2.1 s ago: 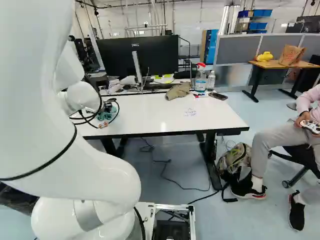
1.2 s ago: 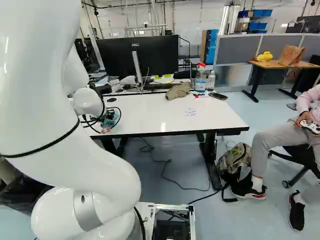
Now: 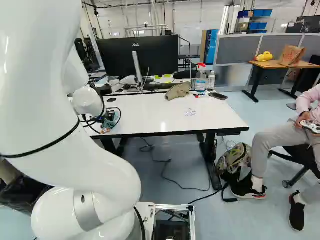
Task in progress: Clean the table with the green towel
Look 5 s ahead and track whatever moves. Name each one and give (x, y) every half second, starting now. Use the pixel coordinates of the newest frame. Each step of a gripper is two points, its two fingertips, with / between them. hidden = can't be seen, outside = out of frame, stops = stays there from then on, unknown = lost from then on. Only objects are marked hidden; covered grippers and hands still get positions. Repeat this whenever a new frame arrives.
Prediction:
green towel: (110, 121) (106, 125) (111, 125) (114, 123) (116, 119) (116, 116) (120, 112) (127, 109) (133, 107) (138, 107) (140, 106)
robot's right gripper: (110, 124)/(114, 123) (107, 127)/(110, 126) (112, 128)/(116, 127) (117, 123)/(121, 122) (119, 118)/(122, 118) (118, 117)/(121, 116) (122, 113)/(125, 112) (128, 108)/(131, 107) (135, 106)/(138, 106) (141, 106)/(145, 106) (141, 106)/(145, 106)

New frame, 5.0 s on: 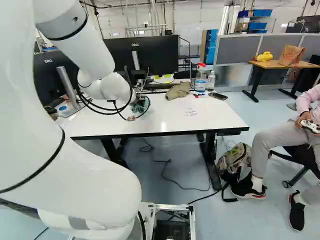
green towel: (140, 106) (144, 106) (151, 106) (160, 106) (168, 105) (176, 105) (184, 104) (187, 105) (189, 106) (189, 109) (189, 112)
robot's right gripper: (141, 106)/(145, 106) (144, 106)/(148, 106) (152, 106)/(155, 106) (160, 106)/(163, 106) (168, 105)/(172, 105) (176, 104)/(180, 105) (184, 104)/(188, 105) (189, 103)/(192, 103) (189, 105)/(192, 106) (188, 110)/(192, 111) (188, 114)/(191, 114)

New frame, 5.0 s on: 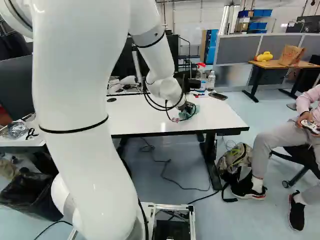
green towel: (189, 112) (189, 112) (190, 113) (194, 112) (196, 109) (198, 105) (196, 104) (193, 105) (190, 108) (191, 111) (192, 110)
robot's right gripper: (188, 114)/(191, 114) (188, 114)/(191, 115) (190, 115)/(194, 115) (197, 114)/(201, 115) (201, 110)/(204, 111) (200, 107)/(203, 107) (196, 104)/(199, 105) (191, 106)/(194, 107) (188, 110)/(191, 111) (190, 114)/(193, 114) (194, 112)/(198, 113)

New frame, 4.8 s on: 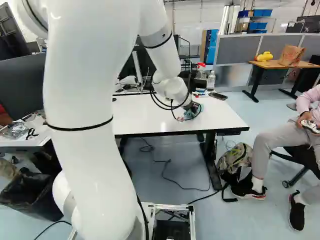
green towel: (192, 112) (193, 108) (193, 105) (190, 106) (187, 107) (185, 110) (183, 110) (179, 108) (171, 107) (164, 108) (160, 109)
robot's right gripper: (194, 114)/(197, 114) (195, 110)/(198, 111) (195, 106)/(198, 107) (189, 106)/(192, 107) (185, 109)/(188, 109) (183, 113)/(186, 113) (182, 115)/(185, 115) (178, 109)/(181, 109) (170, 108)/(174, 108) (163, 109)/(166, 109) (157, 110)/(161, 110)

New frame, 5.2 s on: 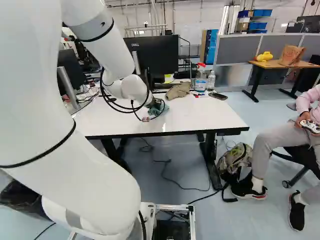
green towel: (158, 109) (163, 105) (171, 104) (179, 103) (182, 105) (184, 107) (186, 110) (186, 111) stops
robot's right gripper: (157, 110)/(161, 110) (163, 106)/(166, 106) (170, 104)/(174, 104) (179, 103)/(182, 104) (185, 102)/(189, 103) (185, 107)/(188, 107) (185, 112)/(188, 112) (185, 114)/(188, 114) (185, 114)/(188, 115) (185, 114)/(188, 115) (190, 113)/(193, 114)

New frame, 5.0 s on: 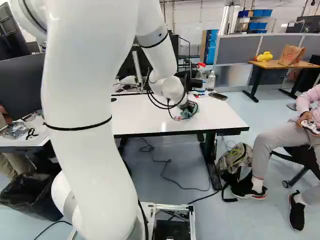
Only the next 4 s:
green towel: (189, 111) (190, 107) (190, 104) (188, 106) (186, 108) (186, 110) (187, 113) (192, 113) (198, 110)
robot's right gripper: (190, 113)/(193, 114) (192, 109)/(195, 110) (192, 106)/(195, 107) (187, 107)/(189, 107) (184, 110)/(187, 111) (183, 114)/(186, 115) (188, 117)/(191, 118) (195, 115)/(199, 116) (201, 112)/(204, 113)

